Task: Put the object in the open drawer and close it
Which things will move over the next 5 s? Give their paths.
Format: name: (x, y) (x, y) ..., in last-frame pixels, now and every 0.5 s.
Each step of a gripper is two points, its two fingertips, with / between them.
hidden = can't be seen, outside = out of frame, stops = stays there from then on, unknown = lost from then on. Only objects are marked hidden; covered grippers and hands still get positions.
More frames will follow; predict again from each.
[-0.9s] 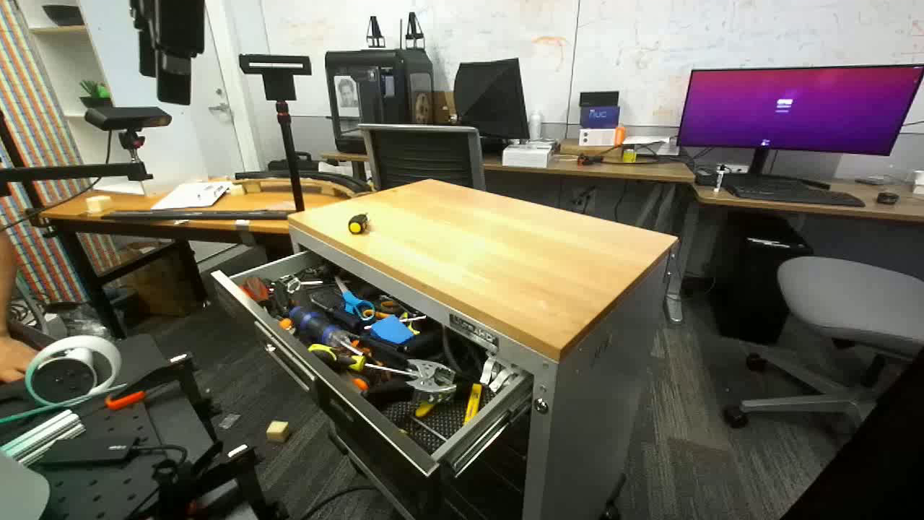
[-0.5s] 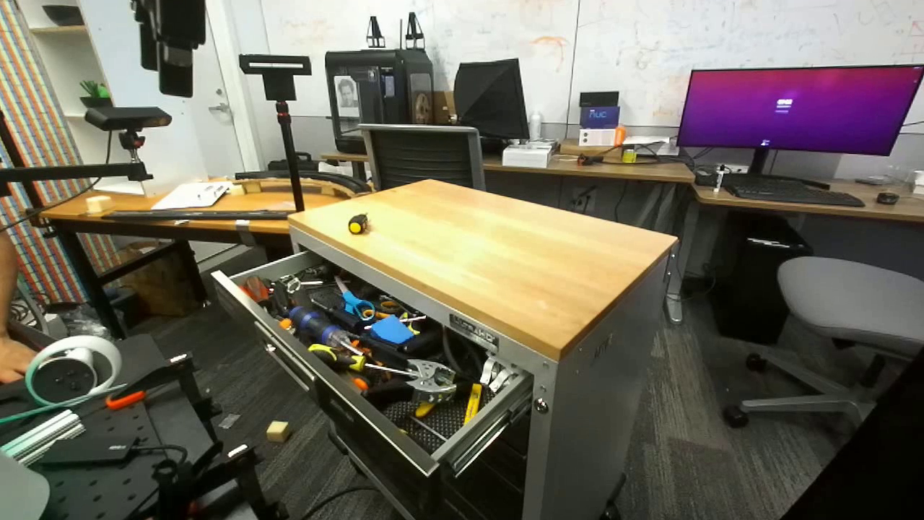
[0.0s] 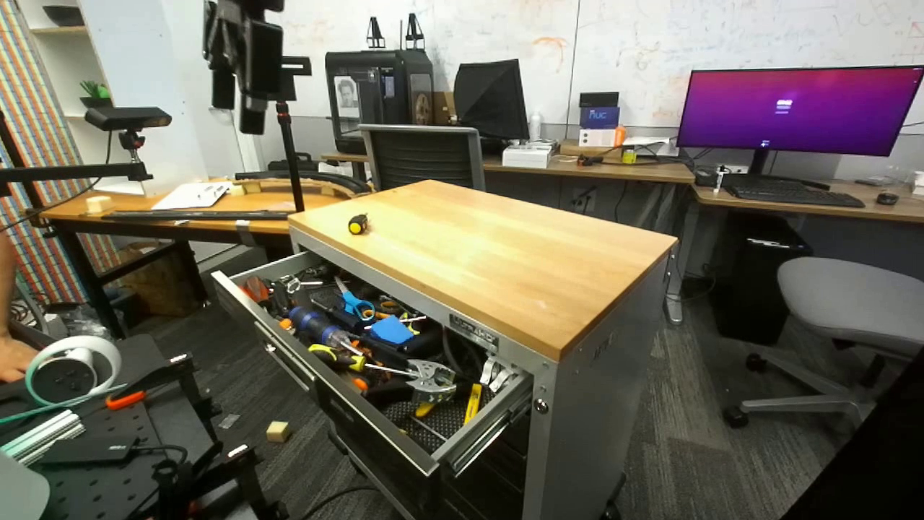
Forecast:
yellow and black stubby screwdriver: (358, 224) (358, 224) (358, 224) (358, 224) (357, 225) (337, 242) (319, 278) (320, 293) (321, 300) (325, 299) (334, 295)
gripper: (251, 133)/(224, 110) (324, 188)/(290, 175) (372, 214)/(340, 209) (379, 228)/(350, 223) (367, 230)/(350, 227) (340, 245)/(324, 240) (322, 252)/(302, 241) (282, 278)/(262, 254) (230, 318)/(224, 296) (250, 342)/(249, 339) (279, 348)/(277, 347)

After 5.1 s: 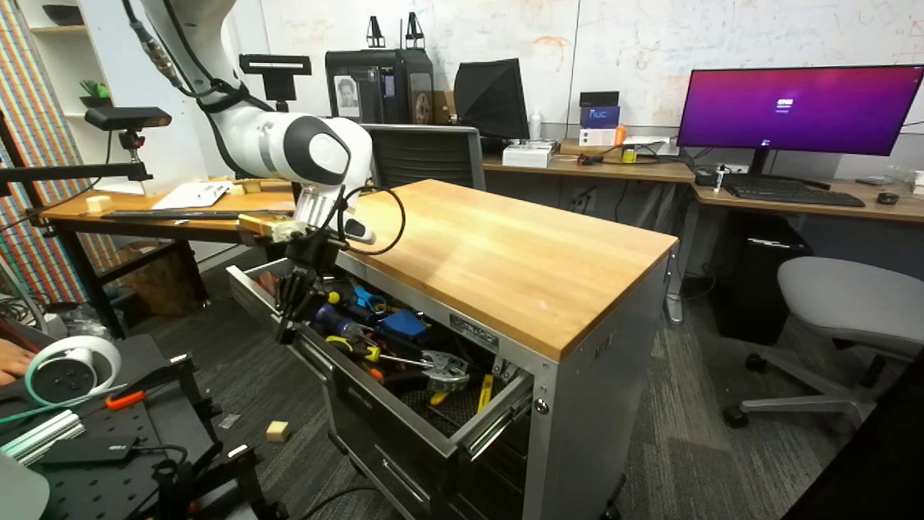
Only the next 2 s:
metal tool drawer with black front: (374, 344) (389, 336) (403, 329) stops
gripper: (285, 345)/(283, 344) (333, 321)/(329, 321) (368, 303)/(359, 306) (370, 295)/(360, 299) (363, 230)/(332, 231)

